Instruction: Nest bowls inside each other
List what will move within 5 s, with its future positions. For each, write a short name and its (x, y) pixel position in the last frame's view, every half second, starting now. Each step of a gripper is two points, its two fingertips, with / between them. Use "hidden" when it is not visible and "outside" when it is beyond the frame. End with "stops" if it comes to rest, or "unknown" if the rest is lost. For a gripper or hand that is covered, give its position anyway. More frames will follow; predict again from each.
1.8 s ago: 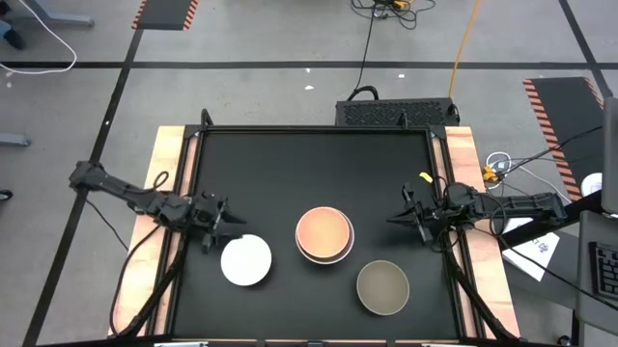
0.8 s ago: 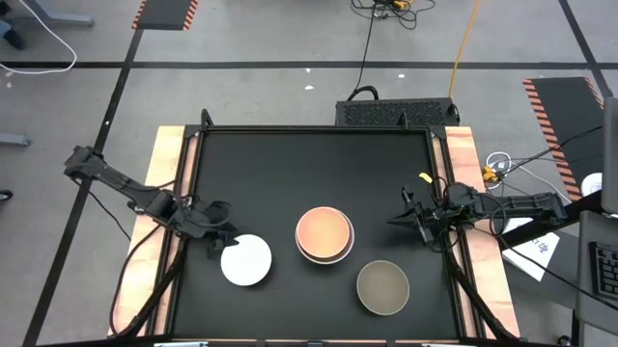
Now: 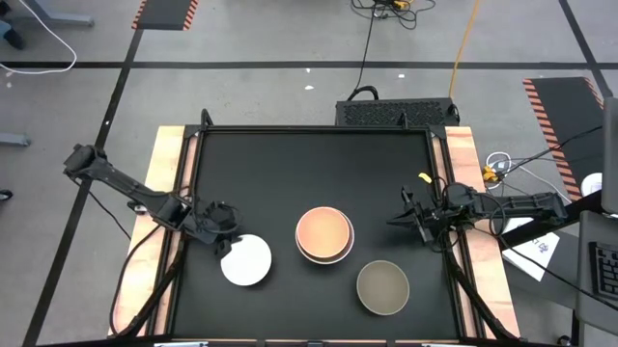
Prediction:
white bowl: (246, 260) (245, 257) (247, 256) (248, 249) (254, 240) (266, 232) (282, 223) (306, 222) (315, 224) (320, 226) (319, 230)
left gripper: (238, 244)/(242, 236) (243, 240)/(247, 235) (249, 235)/(252, 233) (250, 226)/(251, 224) (255, 216)/(256, 214) (267, 208)/(268, 205) (286, 198)/(287, 195) (316, 200)/(317, 197) (325, 204)/(326, 201) (328, 207)/(329, 204) (326, 210)/(327, 208)

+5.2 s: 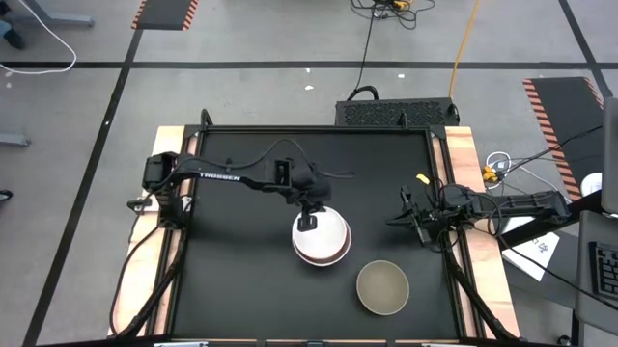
left gripper: (324, 212)/(326, 209) (323, 204)/(325, 201) (326, 212)/(328, 209) (327, 220)/(331, 209) (334, 226)/(337, 207) (303, 222)/(304, 201) (268, 216)/(268, 195) (261, 211)/(259, 192) (254, 206)/(251, 188) stops
right gripper: (385, 224)/(385, 222) (385, 224)/(385, 222) (385, 224)/(385, 222) (385, 224)/(385, 222) (385, 224)/(385, 222) (386, 226)/(386, 223) (386, 227)/(386, 225) (387, 227)/(387, 225) (387, 227)/(387, 225) (388, 234)/(388, 232) (391, 249)/(390, 246)

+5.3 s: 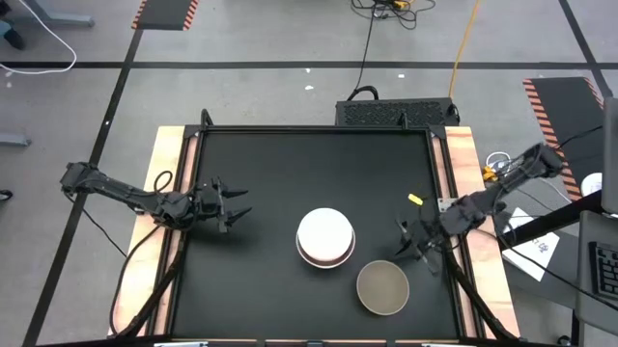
beige bowl: (382, 287) (382, 287) (382, 287) (382, 287) (384, 285) (387, 283) (389, 281) (392, 267) (395, 252) (395, 246) (390, 242)
right gripper: (393, 259)/(391, 256) (392, 272)/(390, 269) (393, 274)/(389, 267) (393, 268)/(387, 259) (392, 266)/(387, 259) (391, 265)/(387, 260) (390, 263)/(388, 260) (393, 248)/(392, 245) (397, 230)/(396, 227) (399, 223)/(398, 220) (395, 219)/(394, 216)

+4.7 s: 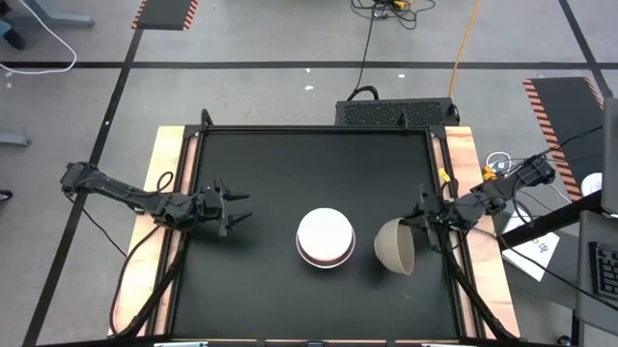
white bowl: (324, 234) (324, 234) (324, 234) (324, 234) (325, 234) (326, 234) (332, 233) stops
beige bowl: (395, 247) (385, 239) (363, 220) (341, 204) (329, 217) (331, 228) (335, 229) stops
right gripper: (399, 224)/(398, 221) (392, 215)/(391, 212) (366, 197)/(365, 194) (339, 183)/(339, 180) (325, 196)/(324, 193) (328, 205)/(327, 203) (332, 206)/(331, 204) (336, 208)/(335, 204) (336, 210)/(335, 204) (337, 211)/(335, 203) (347, 205)/(345, 196)

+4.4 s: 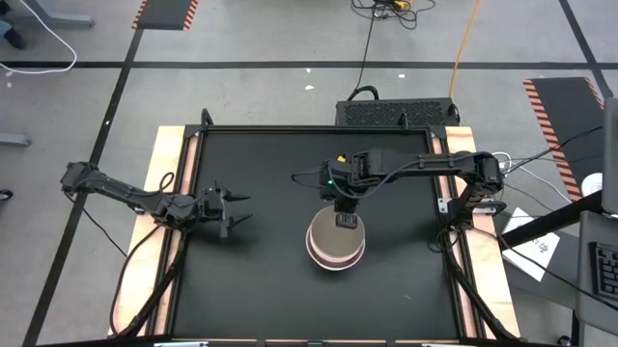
left gripper: (253, 215)/(251, 198) (253, 215)/(251, 198) (253, 215)/(251, 198) (253, 215)/(251, 198) (253, 215)/(251, 198) (252, 215)/(251, 198) (252, 214)/(252, 196) (254, 208)/(254, 190) (253, 200)/(252, 183) (252, 196)/(250, 179) (250, 193)/(249, 176)
right gripper: (336, 212)/(334, 204) (346, 206)/(344, 197) (355, 200)/(353, 190) (379, 199)/(378, 196) (384, 209)/(384, 206) (386, 211)/(386, 209) (385, 205)/(385, 203) (381, 200)/(381, 198) stops

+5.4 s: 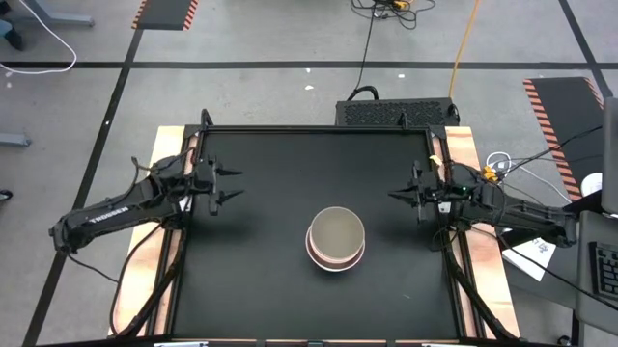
left gripper: (244, 191)/(243, 173) (237, 191)/(235, 173) (238, 196)/(237, 179) (241, 200)/(240, 183) (241, 205)/(241, 188) stops
right gripper: (387, 195)/(387, 193) (396, 195)/(396, 193) (388, 198)/(388, 196) (387, 201)/(387, 199) (388, 208)/(388, 206) (386, 209)/(386, 207) (385, 210)/(385, 208) (388, 212)/(388, 211) stops

